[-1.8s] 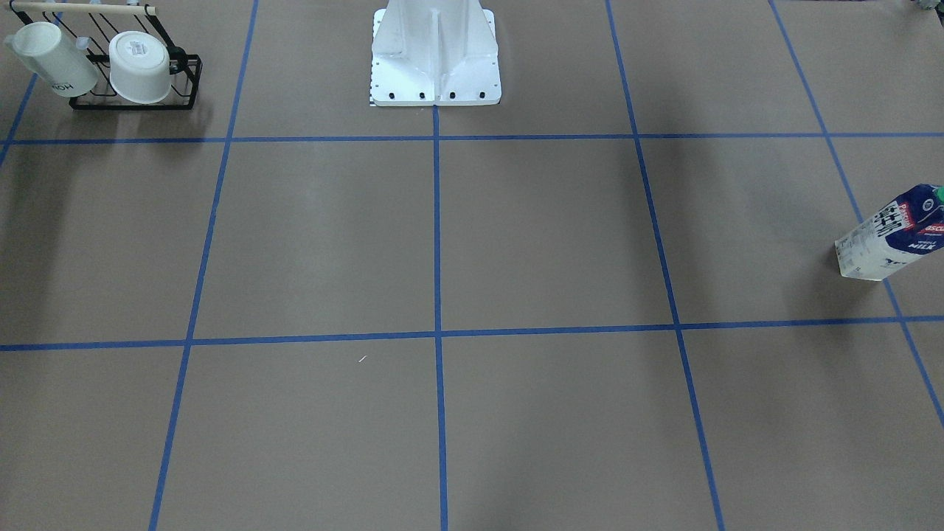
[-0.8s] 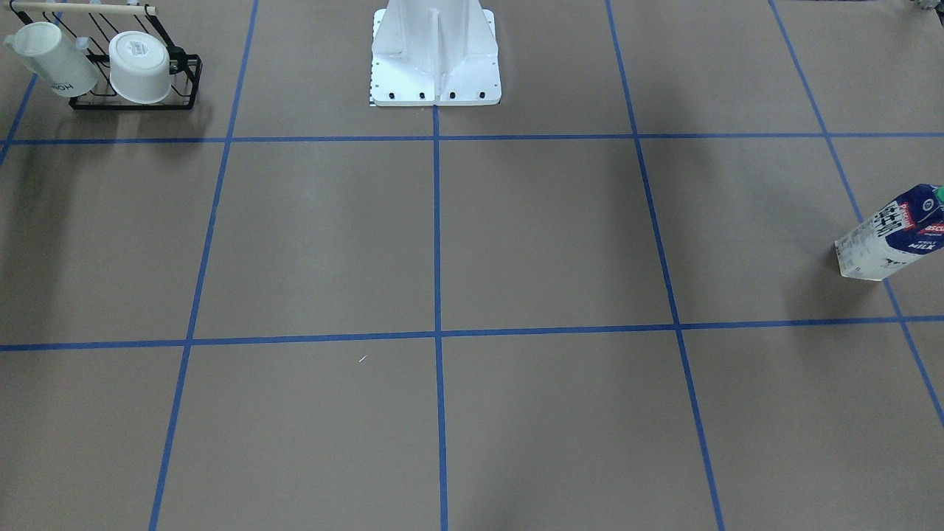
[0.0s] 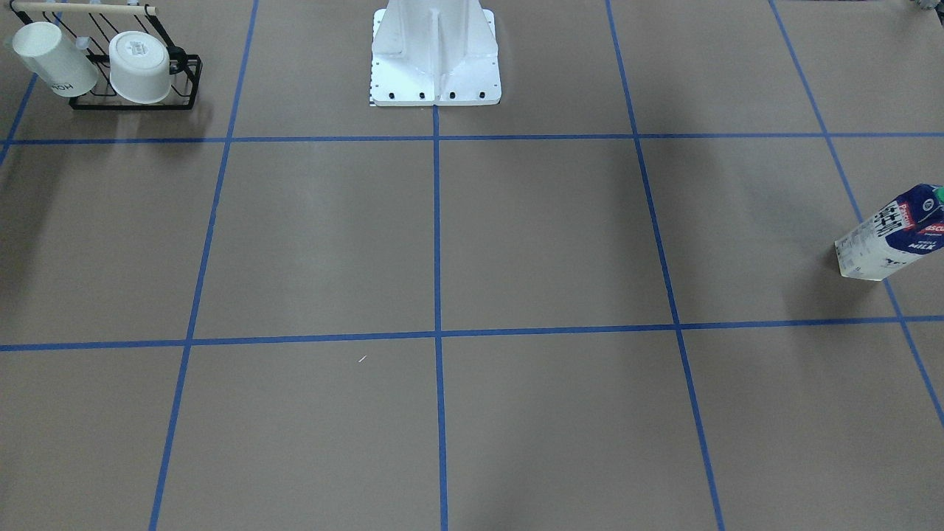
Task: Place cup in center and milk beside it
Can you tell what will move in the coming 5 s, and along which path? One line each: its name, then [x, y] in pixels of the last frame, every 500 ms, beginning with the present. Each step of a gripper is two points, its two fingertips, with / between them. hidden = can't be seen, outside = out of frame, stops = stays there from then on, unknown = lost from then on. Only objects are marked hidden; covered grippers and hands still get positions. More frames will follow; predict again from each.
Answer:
white mug: hidden hidden hidden hidden hidden hidden [130, 286] [228, 269] [333, 250] [439, 231] [437, 235]
robot's right gripper: outside outside outside outside outside outside [82, 286]/[79, 286] [301, 266]/[298, 266] [413, 229]/[410, 228] [429, 215]/[426, 214] [416, 223]/[413, 222]

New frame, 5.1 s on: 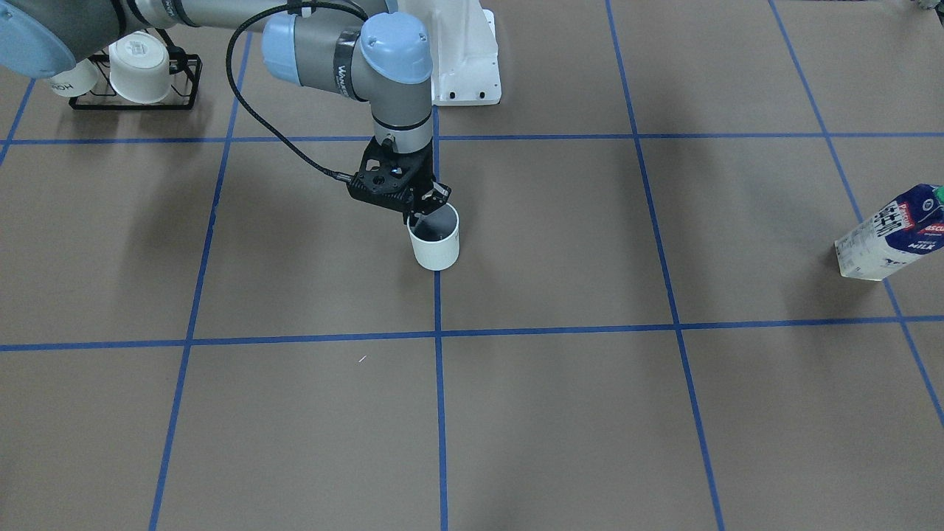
blue and white milk carton: [894, 235] [894, 235] [894, 235] [894, 235] [894, 235] [894, 235] [894, 235] [894, 235] [894, 235] [861, 234] [815, 234]
robot's left gripper: outside outside outside outside outside outside outside outside/[925, 207] outside/[914, 216] [941, 226]/[914, 219] [939, 215]/[912, 209]
robot's right gripper: [413, 224]/[410, 224] [424, 230]/[391, 223] [352, 270]/[290, 264] [125, 311]/[48, 316] outside outside outside stops

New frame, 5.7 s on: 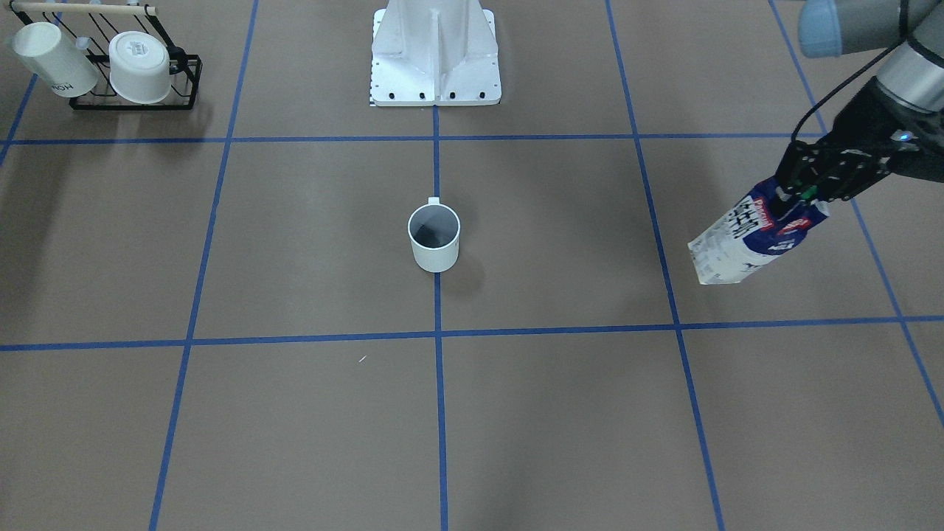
blue and white milk carton: [755, 233] [620, 231] [519, 229] [493, 227] [489, 224] stops
robot's left gripper: [798, 218]/[774, 215] [611, 216]/[584, 215] [531, 215]/[504, 215] [510, 210]/[484, 210] [513, 208]/[476, 208] [563, 203]/[501, 199] [754, 221]/[685, 209] [935, 209]/[870, 197] outside outside outside

